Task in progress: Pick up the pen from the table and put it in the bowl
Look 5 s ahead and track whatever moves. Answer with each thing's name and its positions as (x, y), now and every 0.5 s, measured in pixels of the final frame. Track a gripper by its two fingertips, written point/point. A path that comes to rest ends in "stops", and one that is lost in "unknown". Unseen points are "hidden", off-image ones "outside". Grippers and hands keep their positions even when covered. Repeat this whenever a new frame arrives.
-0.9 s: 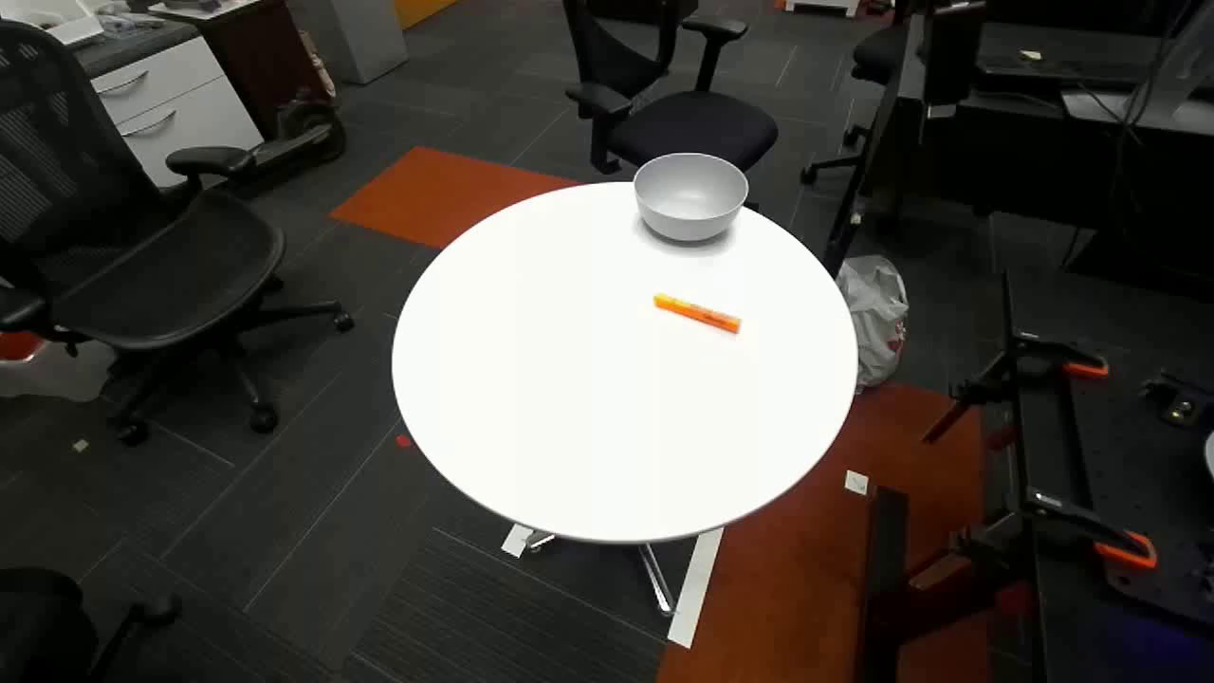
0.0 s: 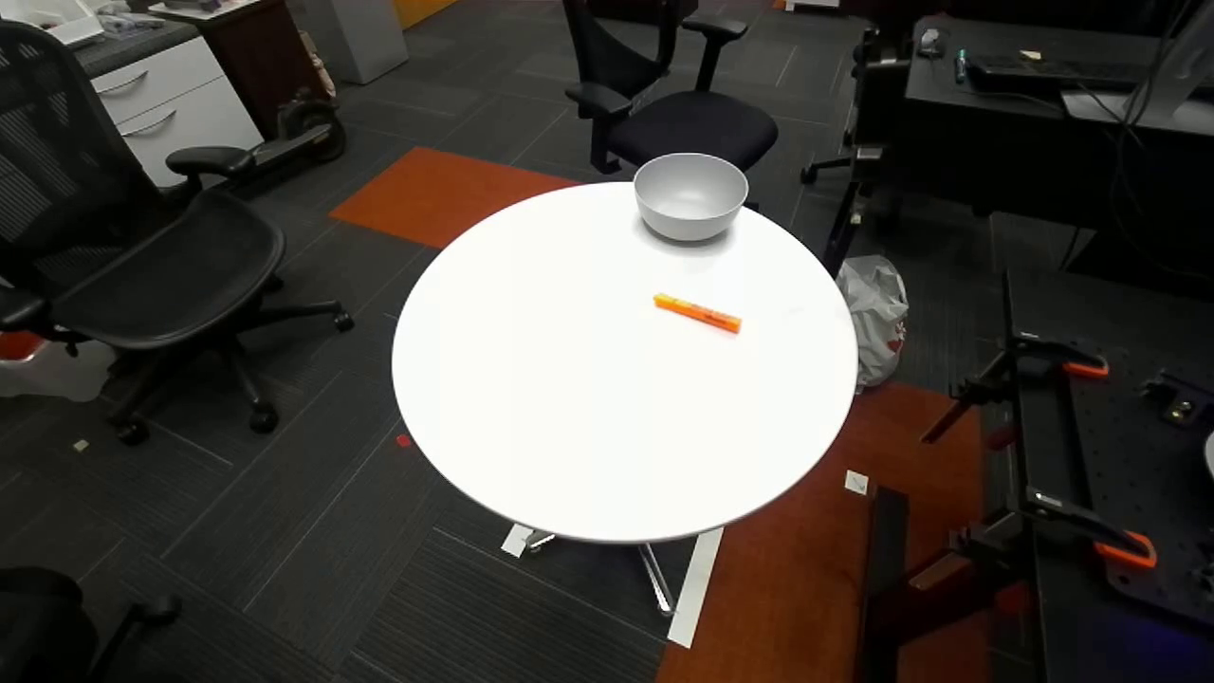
orange highlighter pen: (696, 313) (696, 313) (696, 313) (696, 313) (696, 313) (696, 313) (691, 300) (684, 281) (676, 262) (685, 183) (703, 126)
gripper: (870, 118)/(867, 171) (779, 192)/(771, 247) (743, 232)/(733, 284) (722, 248)/(708, 298) (708, 269)/(693, 317) (702, 278)/(686, 324) (691, 295)/(683, 318) (685, 301)/(681, 311) (668, 260)/(664, 269) (672, 175)/(667, 184) (693, 110)/(686, 117)

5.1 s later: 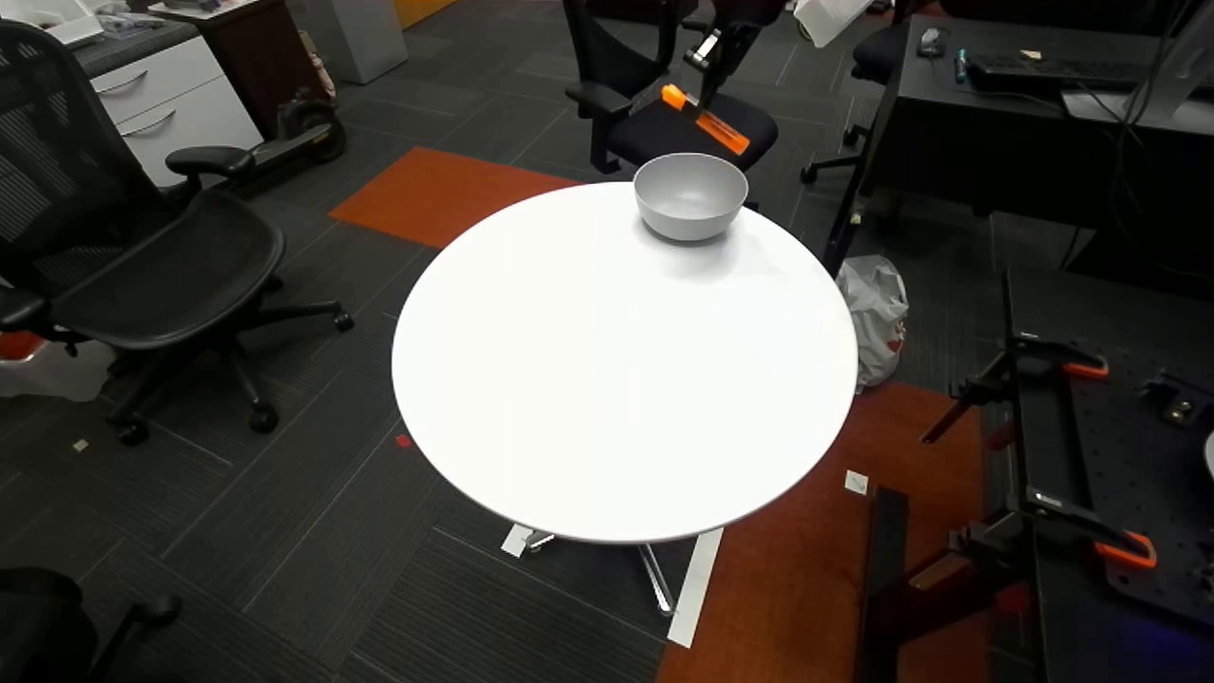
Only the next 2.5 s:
orange highlighter pen: (706, 120) (722, 105) (711, 137) (694, 159) (685, 205) (689, 203)
gripper: (696, 108)/(688, 115) (715, 92)/(706, 96) (707, 127)/(698, 132) (691, 147)/(681, 152) (697, 141)/(661, 156) (701, 134)/(656, 153)

